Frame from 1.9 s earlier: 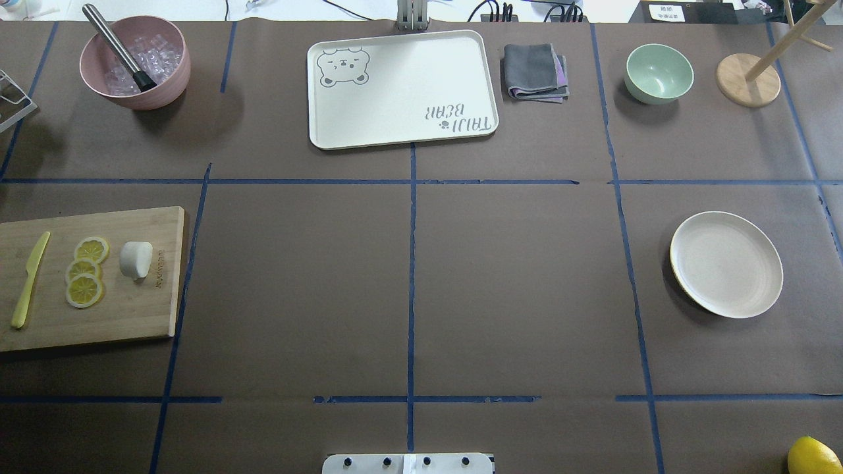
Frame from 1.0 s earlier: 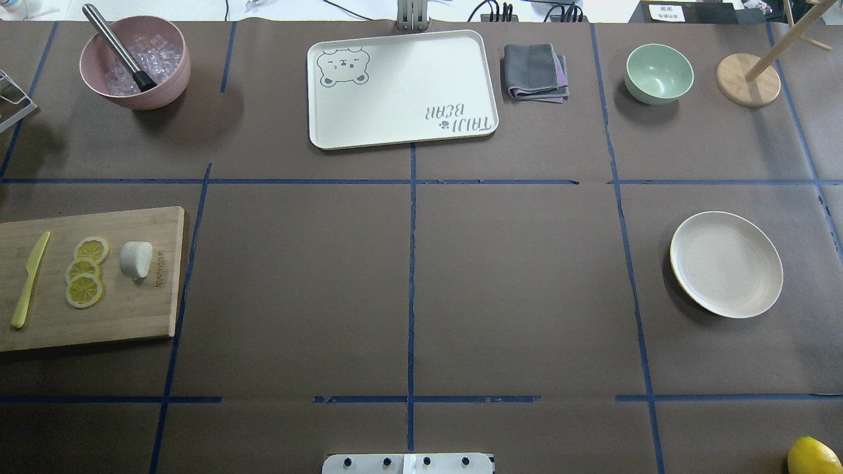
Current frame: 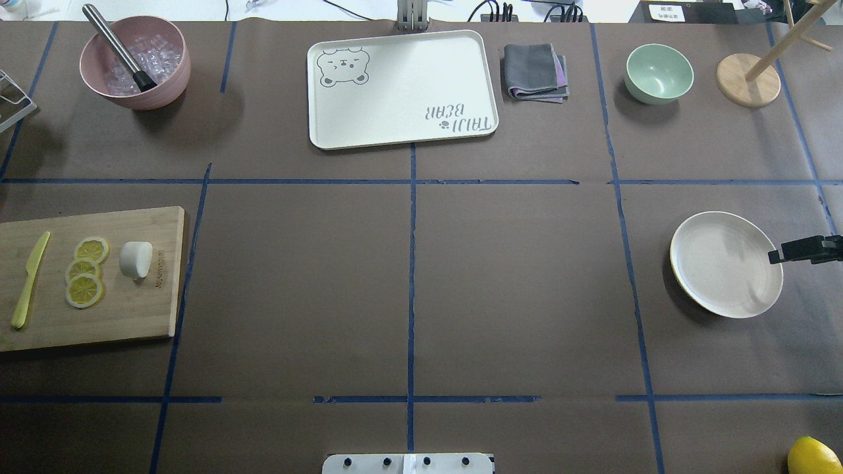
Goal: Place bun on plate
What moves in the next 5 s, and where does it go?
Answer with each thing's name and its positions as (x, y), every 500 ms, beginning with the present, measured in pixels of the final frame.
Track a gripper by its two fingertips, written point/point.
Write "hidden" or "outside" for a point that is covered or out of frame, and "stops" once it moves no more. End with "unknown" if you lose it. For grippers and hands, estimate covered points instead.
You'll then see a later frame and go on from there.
round white plate: (726, 265) (723, 266) (718, 269) (669, 240) (531, 205) (442, 226) (397, 250) stops
robot's right gripper: (770, 258)/(808, 258) (761, 268)/(796, 267) (765, 267)/(768, 267) (715, 234)/(716, 234) (584, 204)/(586, 205) (471, 233)/(473, 234) (448, 256)/(451, 257) (447, 235)/(485, 246) (549, 173)/(596, 180) (722, 133)/(771, 125) outside

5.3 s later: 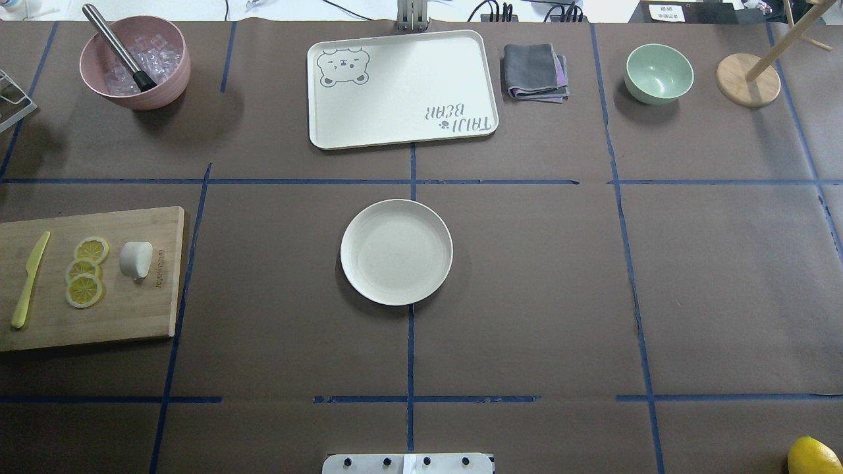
small white bun: (136, 259) (136, 259) (136, 259) (136, 259) (136, 259) (136, 259) (193, 245) (257, 232) (387, 243) (405, 246) (407, 246)
robot's left gripper: outside outside (24, 205)/(74, 210) (81, 254)/(134, 259) (102, 266)/(151, 272) (120, 266)/(154, 271) (148, 259)/(158, 261) (253, 237)/(265, 237) (382, 249)/(395, 248) (391, 255)/(421, 252) (337, 229)/(387, 228)

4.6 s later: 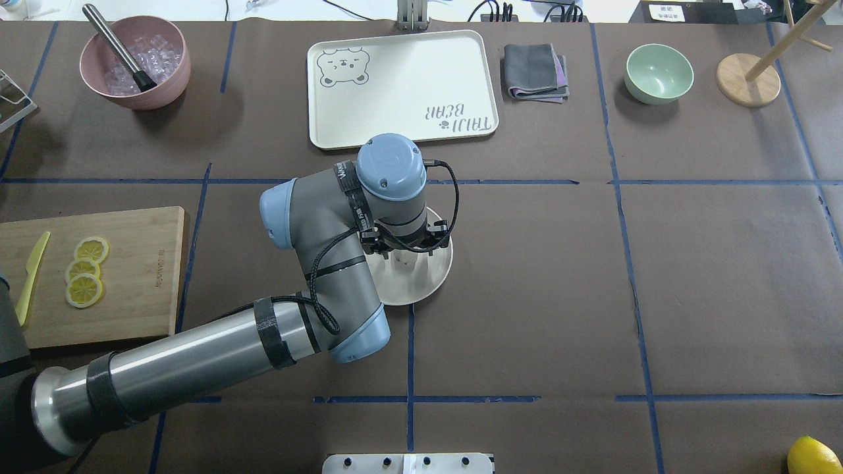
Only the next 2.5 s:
robot's left gripper: (388, 253)/(424, 250) (311, 220)/(362, 221) (75, 152)/(125, 170) outside outside outside

